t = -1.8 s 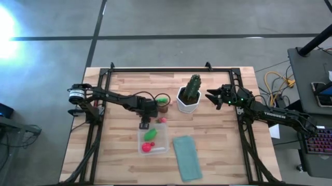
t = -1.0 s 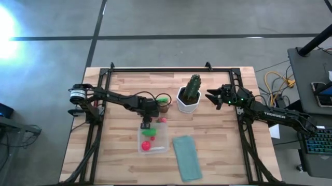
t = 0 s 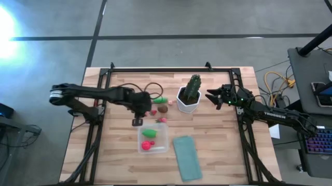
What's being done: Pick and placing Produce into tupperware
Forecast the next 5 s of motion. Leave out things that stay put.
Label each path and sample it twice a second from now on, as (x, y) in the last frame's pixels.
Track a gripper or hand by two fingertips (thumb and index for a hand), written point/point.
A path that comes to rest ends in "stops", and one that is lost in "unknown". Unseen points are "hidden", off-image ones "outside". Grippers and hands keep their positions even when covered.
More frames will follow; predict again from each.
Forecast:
small pink toy fruit: (147, 114) (146, 133) (149, 138) stops
red toy strawberry: (153, 112) (153, 112) (153, 112) hidden hidden hidden hidden hidden hidden (148, 125) (149, 136)
robot's left gripper: (146, 113)/(146, 115) (146, 130)/(145, 134) (149, 112)/(149, 119) (151, 108)/(154, 114) (152, 106)/(155, 112) (153, 106)/(155, 112) (153, 108)/(155, 113) (154, 109)/(155, 112) (151, 106)/(153, 110) (148, 124)/(147, 129) (149, 132)/(148, 137)

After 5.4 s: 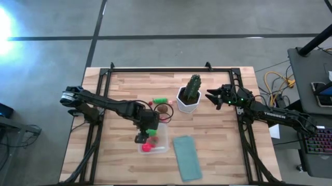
robot's left gripper: (151, 128)/(149, 137) (154, 110)/(155, 117) (156, 110)/(157, 113) (157, 109)/(158, 115) (170, 98)/(171, 104) (170, 95)/(171, 101) (173, 97)/(174, 103) (171, 99)/(171, 105) (171, 100)/(172, 104) (170, 99)/(170, 102) (154, 118)/(153, 121)

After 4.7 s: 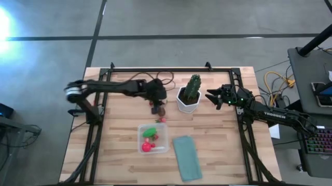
robot's left gripper: (165, 100)/(165, 102) (153, 130)/(152, 133) (157, 129)/(155, 137) (150, 106)/(150, 111) (151, 100)/(151, 105) (153, 99)/(153, 103) (152, 100)/(152, 105) (152, 101)/(152, 104) (149, 101)/(149, 103) (146, 130)/(145, 133) (151, 133)/(150, 139)

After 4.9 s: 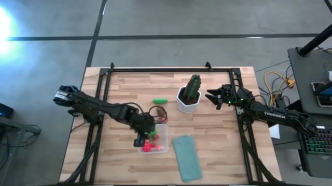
green toy cucumber: (160, 101) (160, 101) (160, 101) (160, 101) (160, 101) (160, 101) (159, 98) (155, 109) (155, 129) (156, 139) (157, 142)
robot's left gripper: (150, 133)/(150, 138) (150, 111)/(149, 118) (156, 101)/(155, 105) (159, 94)/(159, 99) (161, 96)/(159, 100) (161, 97)/(160, 101) (160, 97)/(159, 100) (154, 101)/(153, 105) (156, 132)/(155, 137) (152, 135)/(152, 140) (158, 116)/(155, 123)

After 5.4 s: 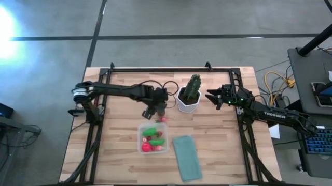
brown toy kiwi: (161, 111) hidden hidden hidden hidden hidden hidden (170, 97) (173, 91) (174, 87) (175, 85)
robot's left gripper: (161, 104)/(157, 110) (163, 105)/(159, 111) (165, 106)/(161, 112) (166, 109)/(161, 115) (166, 109)/(162, 115) (165, 108)/(162, 114) (167, 102)/(164, 108) (167, 100)/(165, 107) (165, 85)/(164, 92) (160, 73)/(161, 80) (162, 75)/(162, 80)

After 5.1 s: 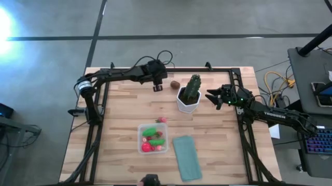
human hand: (144, 185)/(142, 182) (150, 185)/(149, 182) (157, 185)/(156, 181) (165, 183)/(162, 178) (165, 184)/(162, 179) (165, 185)/(162, 180) (163, 185)/(160, 181) (162, 185)/(161, 181) (163, 185)/(161, 181) outside outside
robot's left gripper: (161, 73)/(162, 78) (164, 65)/(166, 74) (171, 79)/(170, 87) (175, 79)/(175, 86) (174, 82)/(174, 89) (175, 83)/(176, 90) (175, 83)/(175, 90) (174, 84)/(175, 91) (175, 84)/(175, 90) (173, 83)/(173, 89) (167, 79)/(168, 85)

